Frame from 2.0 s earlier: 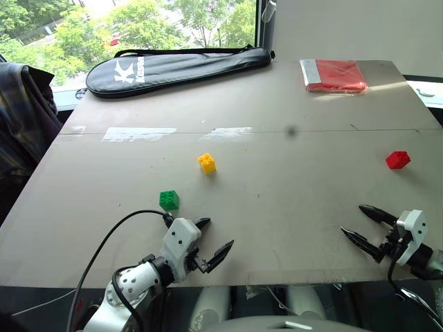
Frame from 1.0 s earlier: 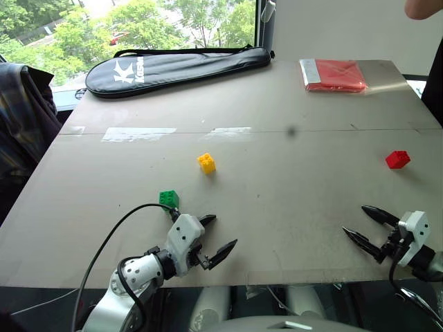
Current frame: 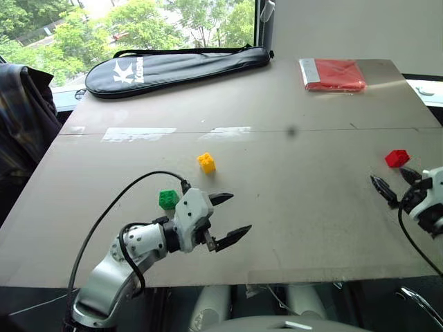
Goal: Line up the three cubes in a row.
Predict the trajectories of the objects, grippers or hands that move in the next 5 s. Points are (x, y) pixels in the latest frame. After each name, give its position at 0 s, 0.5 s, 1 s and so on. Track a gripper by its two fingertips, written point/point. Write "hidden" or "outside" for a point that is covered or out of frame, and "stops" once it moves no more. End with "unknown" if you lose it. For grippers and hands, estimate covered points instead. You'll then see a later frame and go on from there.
red toy cube: (398, 160) (398, 160) (401, 159) (363, 177) (325, 194) (319, 197) (319, 194) (321, 194) stops
left gripper: (234, 195)/(252, 225) (246, 176)/(262, 212) (251, 176)/(267, 214) (245, 180)/(261, 218) (240, 185)/(255, 222) (244, 190)/(257, 230) (246, 193)/(256, 235) (230, 189)/(246, 224) (190, 184)/(218, 203) (145, 193)/(182, 198) (154, 203)/(189, 207)
right gripper: (399, 168)/(370, 175) (411, 155)/(387, 155) (406, 158)/(394, 159) (365, 172)/(358, 180) (324, 185)/(323, 202) (317, 187)/(318, 205) (317, 182)/(321, 209) (325, 172)/(328, 205) (338, 166)/(340, 202) (343, 178)/(346, 217) (341, 176)/(344, 215)

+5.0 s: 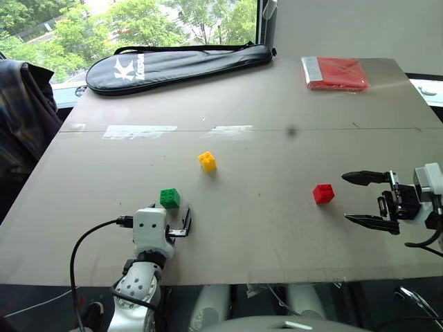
green toy cube: (170, 199) (172, 200) (218, 196) (265, 193) (281, 193) (291, 195) (294, 196) stops
left gripper: (154, 203)/(189, 207) (164, 199)/(182, 198) (214, 192)/(227, 200) (264, 185)/(271, 202) (279, 185)/(286, 202) (288, 186)/(295, 203) (285, 176)/(292, 204) (259, 165)/(268, 189) (219, 165)/(238, 179) (187, 165)/(213, 169) (206, 156)/(226, 173)
right gripper: (341, 176)/(344, 215) (339, 177)/(342, 216) (344, 181)/(343, 218) (349, 185)/(345, 221) (354, 190)/(348, 225) (357, 190)/(350, 225) (359, 191)/(351, 226) (359, 191)/(351, 226) (361, 188)/(353, 223) (362, 185)/(354, 220) (361, 183)/(353, 217)

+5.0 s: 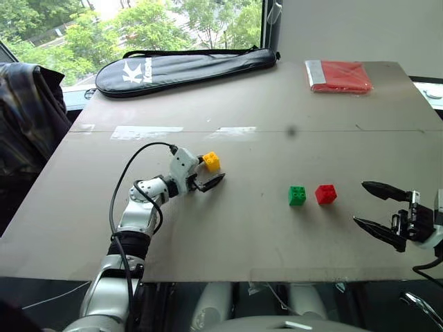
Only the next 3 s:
yellow toy cube: (211, 162) (213, 160) (251, 192) (264, 195) stops
left gripper: (206, 156)/(226, 173) (210, 159)/(222, 166) (250, 185)/(257, 201) (262, 187)/(269, 205) (265, 183)/(270, 207) (252, 187)/(257, 216) (229, 194)/(239, 223)
right gripper: (361, 183)/(353, 217) (360, 185)/(352, 220) (359, 188)/(350, 221) (359, 193)/(352, 228) (359, 192)/(352, 227) (360, 197)/(352, 230) (361, 203)/(350, 233)

